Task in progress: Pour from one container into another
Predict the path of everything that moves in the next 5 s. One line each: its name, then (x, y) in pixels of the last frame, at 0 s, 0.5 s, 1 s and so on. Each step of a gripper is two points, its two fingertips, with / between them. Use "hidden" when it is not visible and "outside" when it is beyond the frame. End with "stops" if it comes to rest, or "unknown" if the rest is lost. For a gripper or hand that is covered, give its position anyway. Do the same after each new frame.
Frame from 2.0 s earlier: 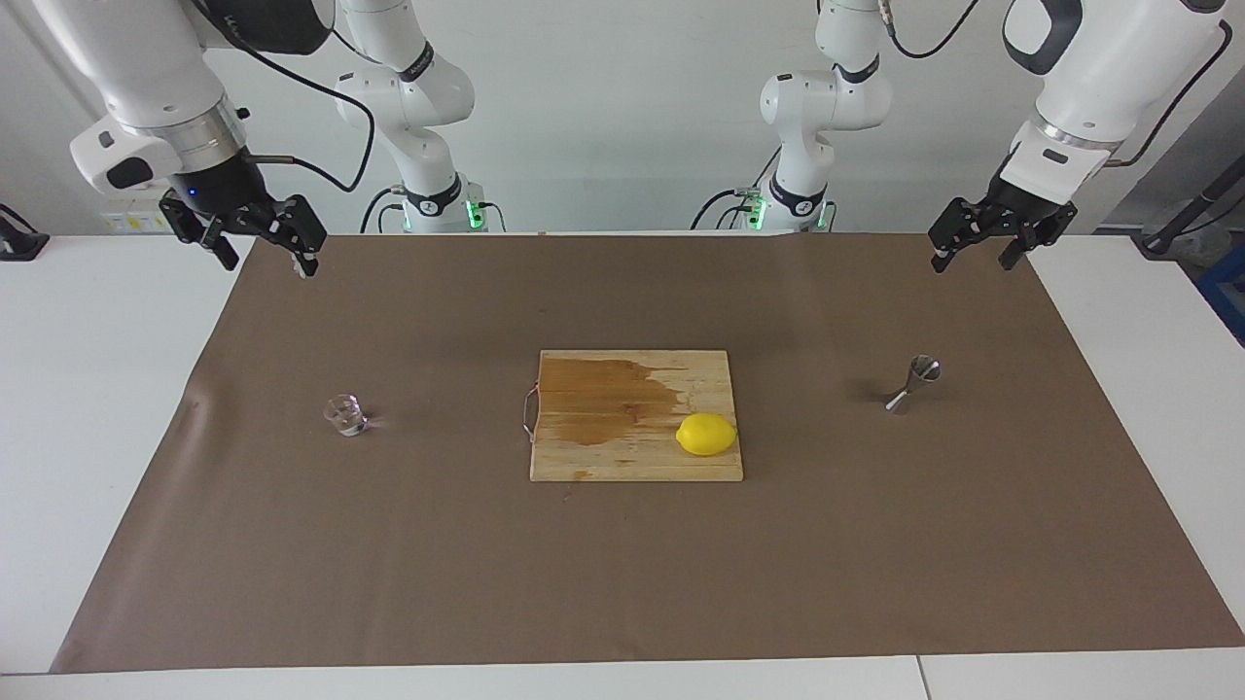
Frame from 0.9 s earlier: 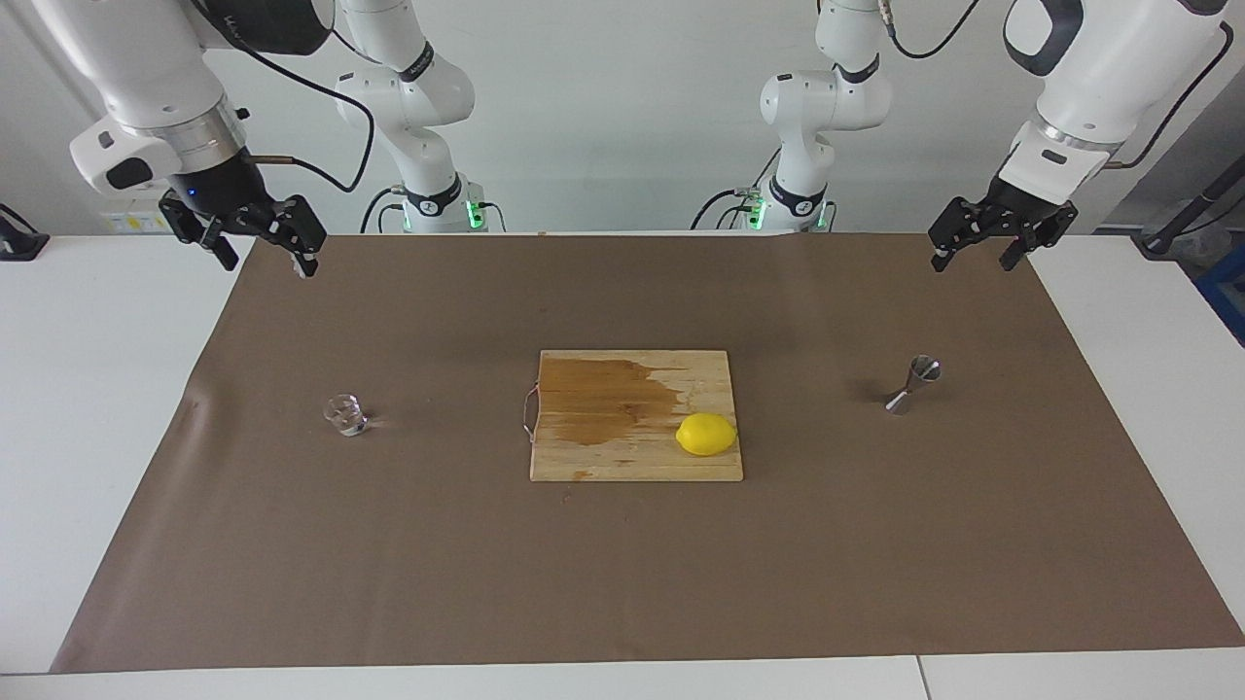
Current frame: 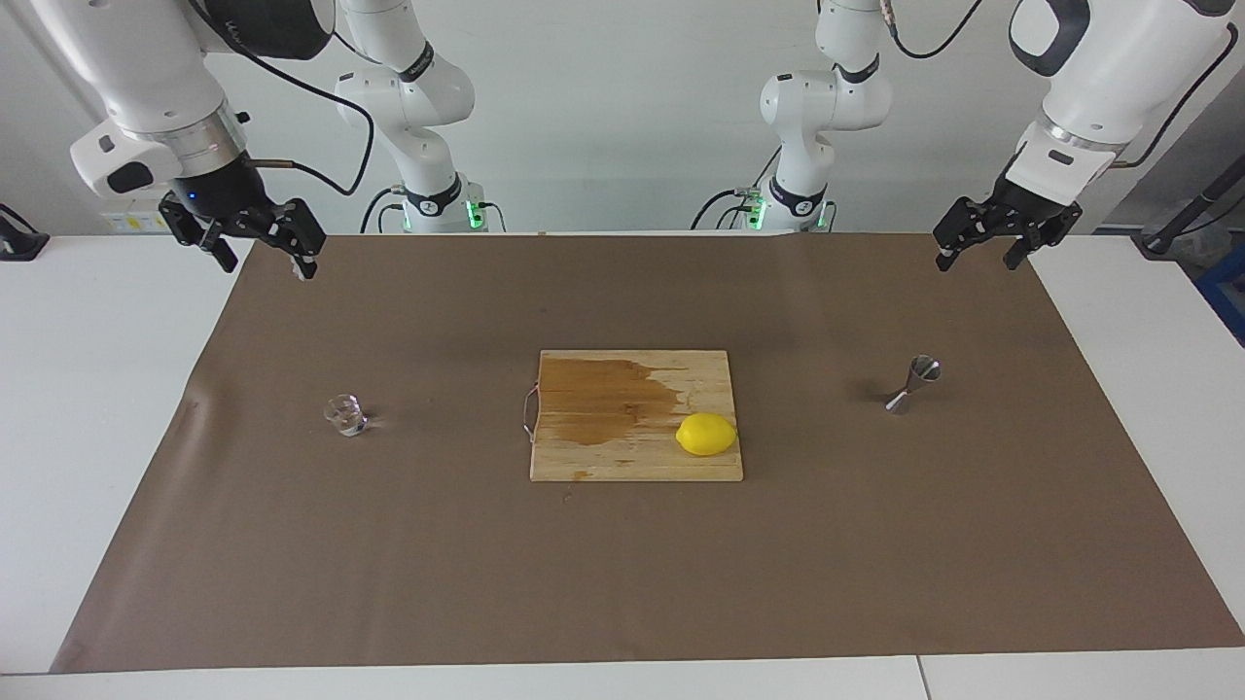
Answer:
robot's left gripper: (947, 265)/(1010, 263) (953, 260)/(1010, 259) (963, 253)/(1004, 252) (970, 262)/(991, 247) (976, 271)/(984, 236) (979, 290)/(976, 239) (1002, 315)/(991, 263) (1021, 348)/(998, 295) (1010, 363)/(986, 312) (981, 374)/(959, 326) (964, 387)/(942, 340)

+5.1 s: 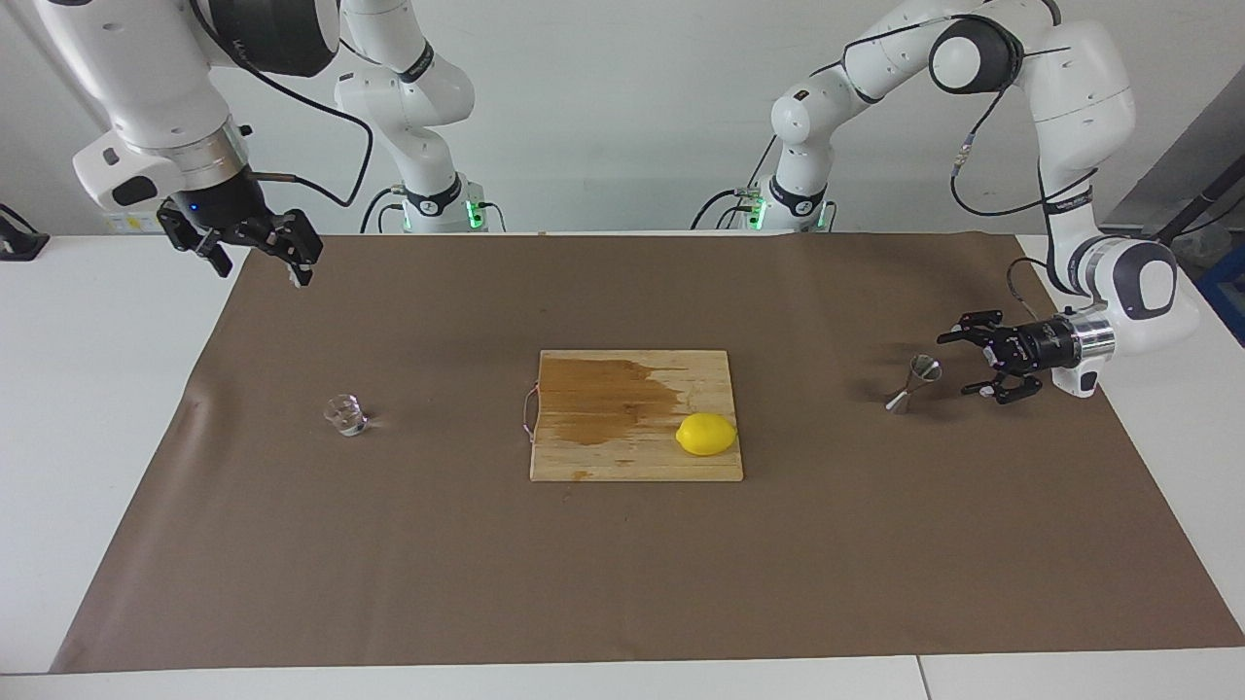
robot's left gripper: (965, 388)/(943, 341) (961, 396)/(938, 350) (943, 400)/(921, 355) (936, 399)/(915, 355) (930, 399)/(910, 355) (928, 399)/(908, 355) (929, 399)/(908, 354) (930, 398)/(909, 354) (927, 397)/(908, 358) stops

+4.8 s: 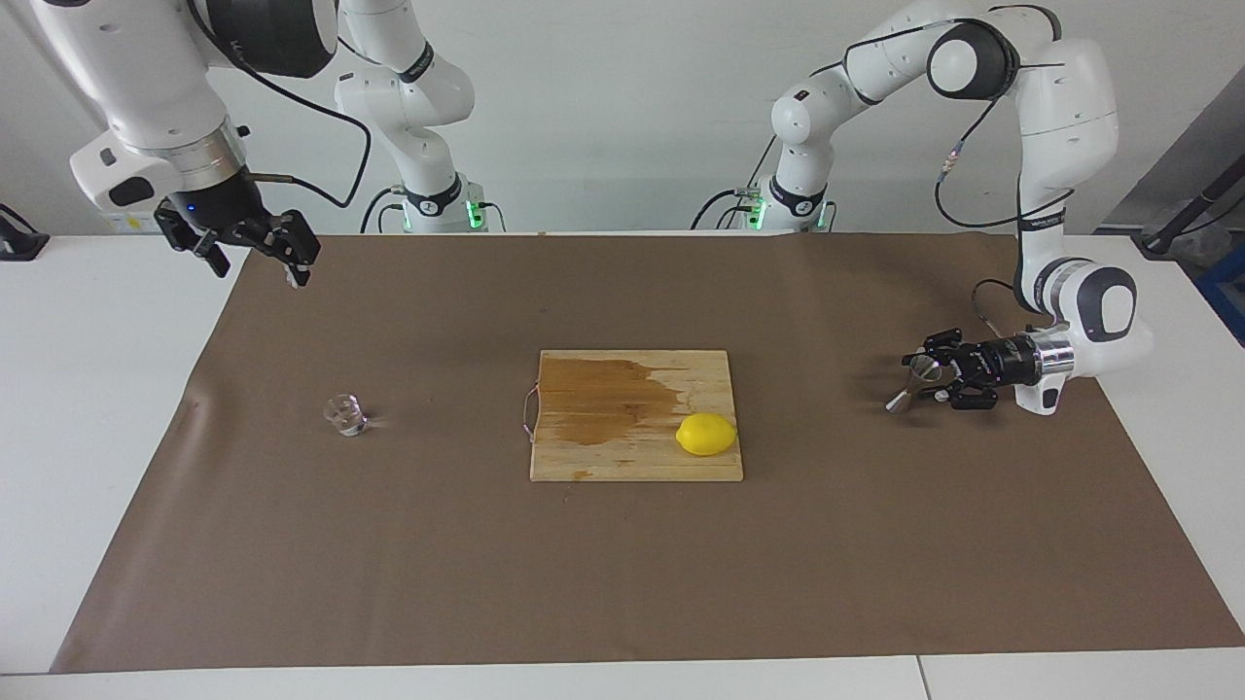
metal jigger: (912, 385) (915, 385) (916, 388) (906, 390) (851, 393) (796, 391) (764, 385) (746, 372) (712, 354) (670, 355) (642, 362)
robot's left gripper: (923, 394)/(908, 363) (921, 390)/(909, 368) (923, 392)/(912, 370) (916, 391)/(904, 369) (850, 393)/(842, 370) (792, 389)/(787, 366) (752, 379)/(750, 357) (733, 357)/(732, 335) (685, 351)/(686, 328) (643, 360)/(643, 337) (630, 368)/(629, 344)
robot's right gripper: (226, 271)/(300, 279) (226, 271)/(300, 279) (226, 271)/(300, 279) (223, 270)/(297, 279) (222, 270)/(297, 279) (216, 271)/(291, 278) (214, 271)/(289, 278) (205, 271)/(280, 278) (199, 270)/(274, 278) stops

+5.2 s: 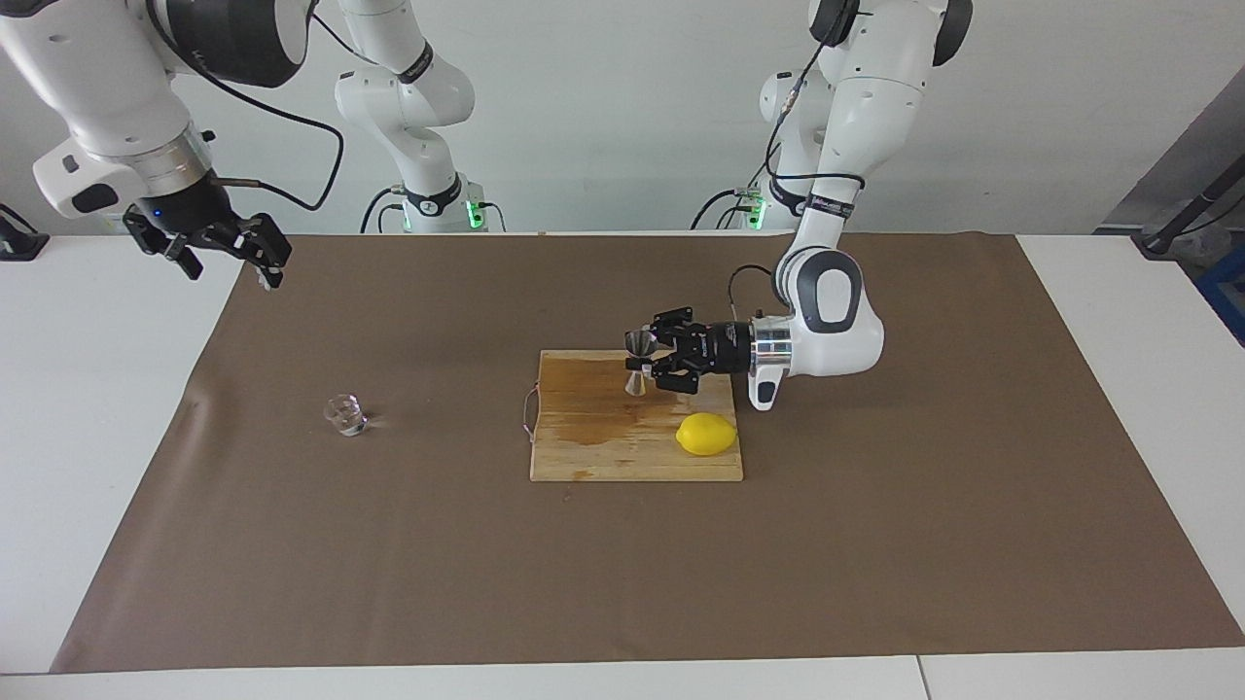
robot's left gripper: (630, 374)/(629, 350) (622, 378)/(621, 355) (629, 388)/(627, 365) (625, 390)/(624, 367) (623, 390)/(622, 367) (623, 390)/(622, 368) (629, 399)/(626, 360) (633, 403)/(629, 357) (633, 403)/(629, 356) (646, 392)/(641, 343) (705, 368)/(702, 320)

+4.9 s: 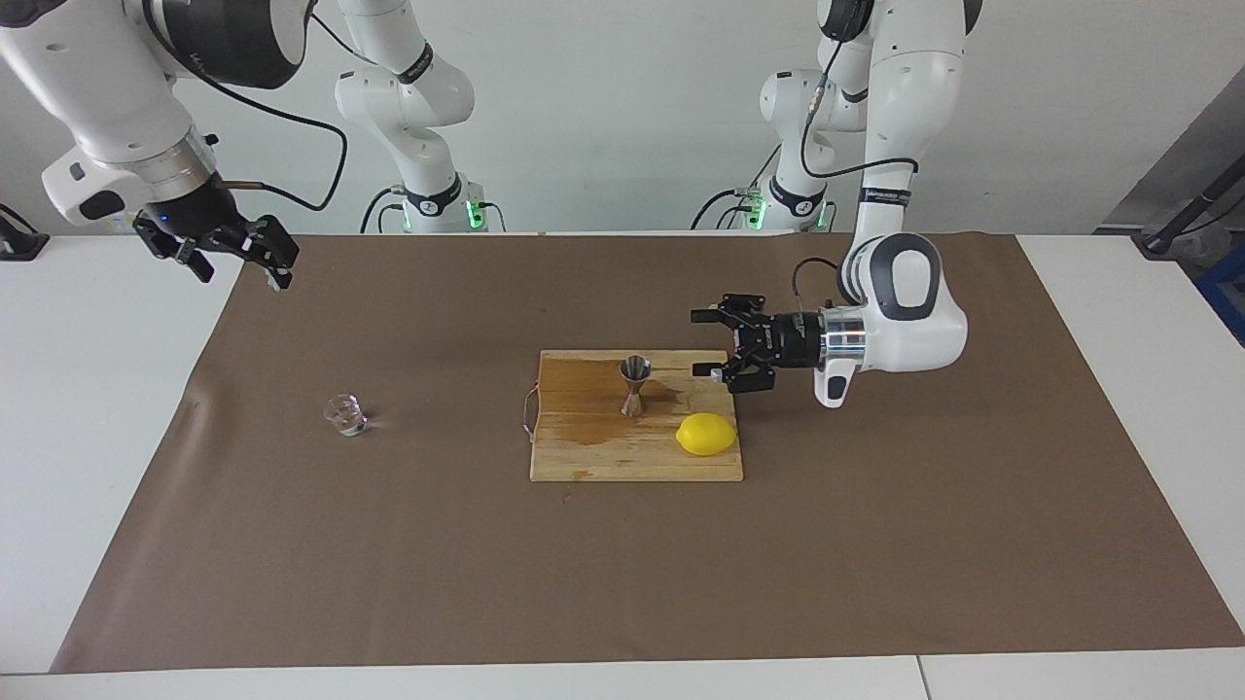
robot's left gripper: (692, 369)/(689, 320) (788, 366)/(791, 326) (854, 364)/(879, 342) (891, 350)/(940, 344) (894, 284)/(953, 283) (907, 257)/(970, 258) (928, 233)/(991, 229) (915, 219)/(976, 213) (904, 223)/(961, 217) (918, 230)/(976, 224) (914, 238)/(971, 232)
robot's right gripper: (211, 276)/(283, 282) (218, 278)/(289, 282) (216, 278)/(286, 282) (211, 290)/(283, 281) (169, 314)/(231, 279) (189, 359)/(233, 310) (217, 389)/(250, 335) (247, 402)/(272, 346) (279, 418)/(299, 364) (305, 431)/(322, 377) (323, 441)/(338, 388)

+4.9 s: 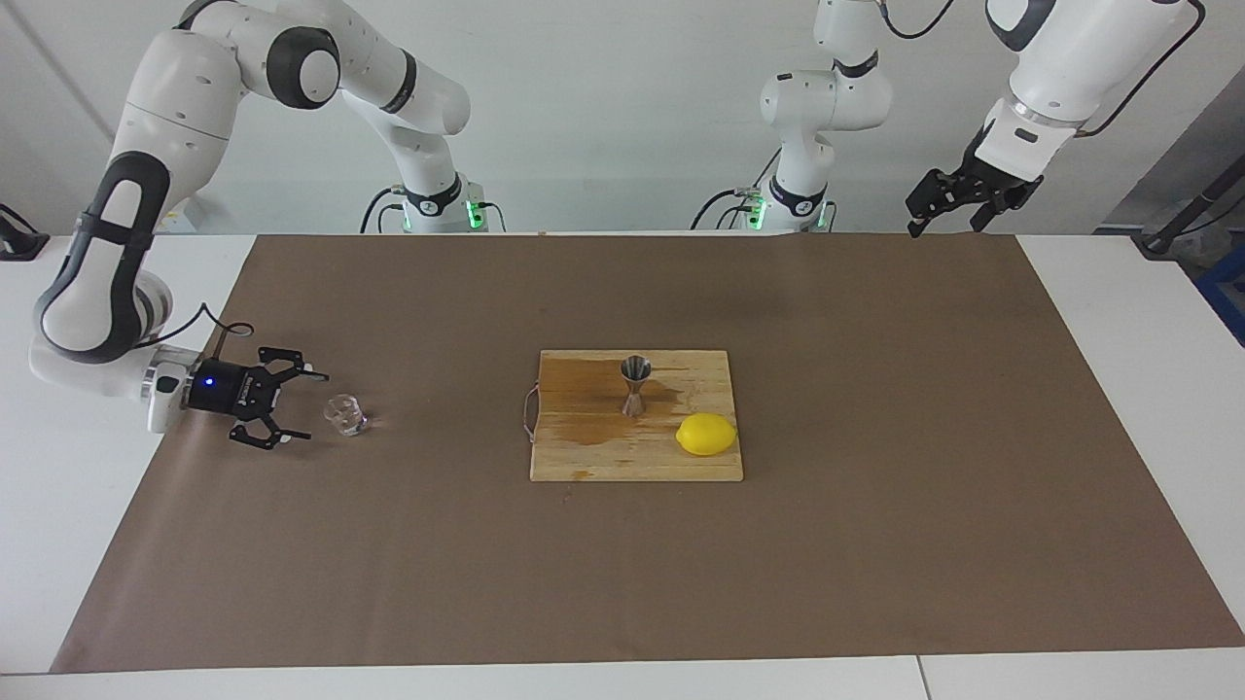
robot's left gripper: (915, 235)/(972, 230) (918, 238)/(978, 233) (920, 240)/(980, 235) (924, 240)/(983, 234) (924, 240)/(984, 235) (927, 241)/(987, 238) (934, 247)/(995, 244) (937, 250)/(999, 246) (927, 244)/(988, 241) stops
robot's right gripper: (322, 441)/(337, 388) (326, 444)/(341, 392) (331, 445)/(346, 393) (334, 446)/(348, 394) (336, 446)/(350, 398) (349, 444)/(359, 401) (349, 444)/(360, 401) (351, 443)/(361, 403) (356, 437)/(363, 410) (351, 440)/(358, 413) (342, 425)/(350, 397)

